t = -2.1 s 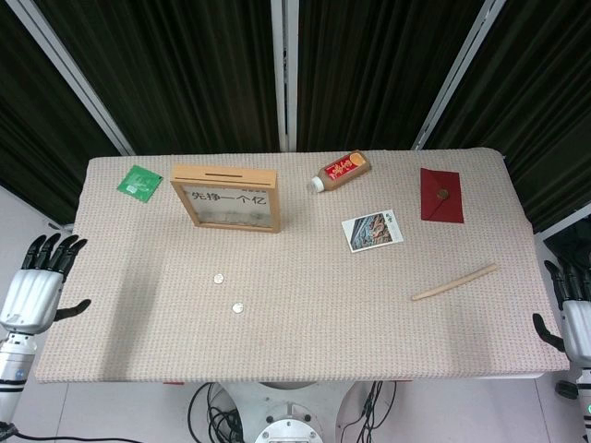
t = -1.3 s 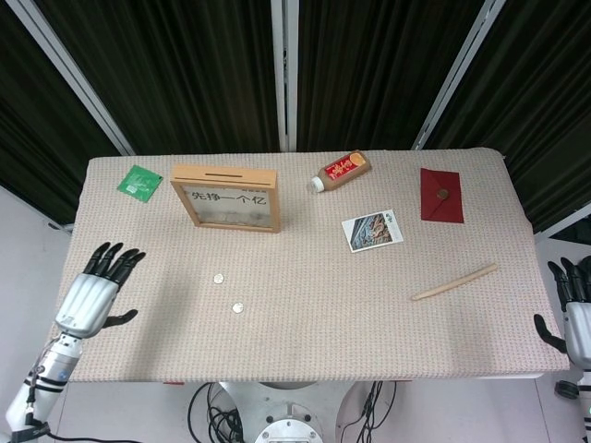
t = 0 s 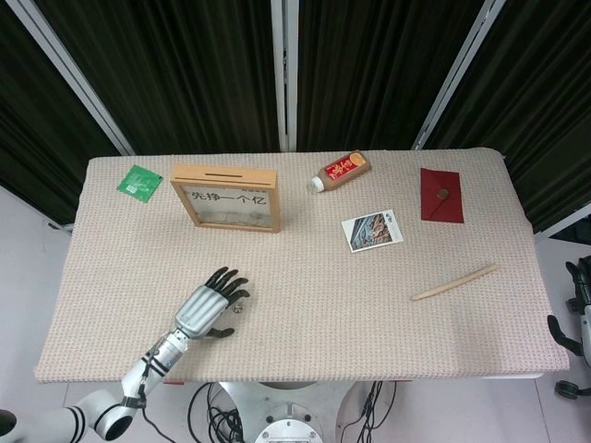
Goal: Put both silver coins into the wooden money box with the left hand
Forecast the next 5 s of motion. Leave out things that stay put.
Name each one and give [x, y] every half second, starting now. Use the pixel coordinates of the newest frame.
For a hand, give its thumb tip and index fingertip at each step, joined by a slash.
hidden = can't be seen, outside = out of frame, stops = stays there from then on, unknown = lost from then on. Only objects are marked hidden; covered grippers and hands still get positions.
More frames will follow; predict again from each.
left robot hand: [233, 330]/[248, 295] [234, 325]/[246, 300] [233, 320]/[243, 303] [231, 320]/[238, 305] [232, 318]/[237, 308] [234, 314]/[239, 307] [238, 311]/[240, 306] [238, 313]/[241, 302] [239, 312]/[241, 305] stops
right robot hand: [550, 317]/[567, 263] [550, 318]/[566, 265] [552, 318]/[570, 265] [552, 318]/[570, 266] [553, 318]/[571, 266] [554, 320]/[573, 265] [559, 321]/[579, 267] stops

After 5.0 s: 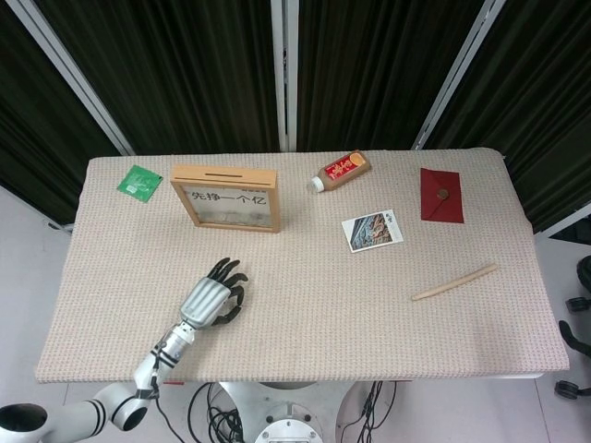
silver coin: [238, 305] [209, 277] [183, 202] [215, 174] [217, 171] [218, 173] hidden hidden hidden hidden hidden
left robot hand: [239, 307]/[239, 304] [207, 280]/[207, 275] [181, 204]/[180, 199] [213, 175]/[213, 171] [216, 173]/[216, 169] [218, 174]/[217, 170] [221, 174]/[222, 157] [222, 186]/[228, 154] [208, 255]/[220, 229] [193, 308]/[205, 281] [195, 296]/[205, 271]
right robot hand: [561, 322]/[579, 267] [561, 318]/[579, 265] [555, 317]/[573, 262] [561, 320]/[579, 266] [561, 321]/[579, 266] [561, 321]/[579, 266] [561, 320]/[579, 265] [560, 319]/[578, 265] [554, 321]/[572, 267] stops

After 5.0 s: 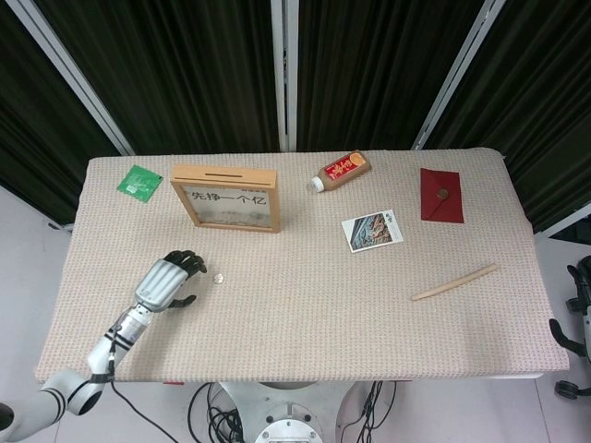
silver coin: [219, 279] [219, 279] [219, 279] [219, 279] [219, 279] [219, 279] [219, 279] [218, 278] [215, 277] [203, 264] [200, 217]
left robot hand: [195, 296]/[205, 271] [206, 293]/[214, 271] [213, 291]/[219, 274] [214, 288]/[219, 276] [216, 285]/[220, 277] [217, 282]/[220, 277] [217, 282]/[220, 270] [216, 280]/[217, 275] [213, 278]/[214, 274] [201, 265]/[201, 261] [198, 219]/[198, 214]

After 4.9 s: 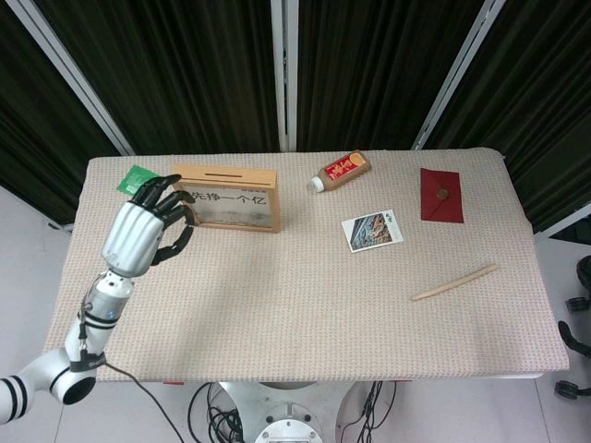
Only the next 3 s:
silver coin: [193, 226] [229, 179] [228, 173] [223, 174] hidden hidden hidden
left robot hand: [191, 228]/[191, 223] [227, 181]/[227, 177] [227, 174]/[227, 171] [222, 174]/[222, 171] [222, 173]/[223, 159] [194, 216]/[198, 174] [112, 294]/[116, 236]
right robot hand: [561, 322]/[579, 267] [564, 320]/[580, 266] [566, 320]/[580, 266] [564, 321]/[580, 266] [565, 321]/[580, 266] [557, 317]/[575, 264] [543, 316]/[555, 262]

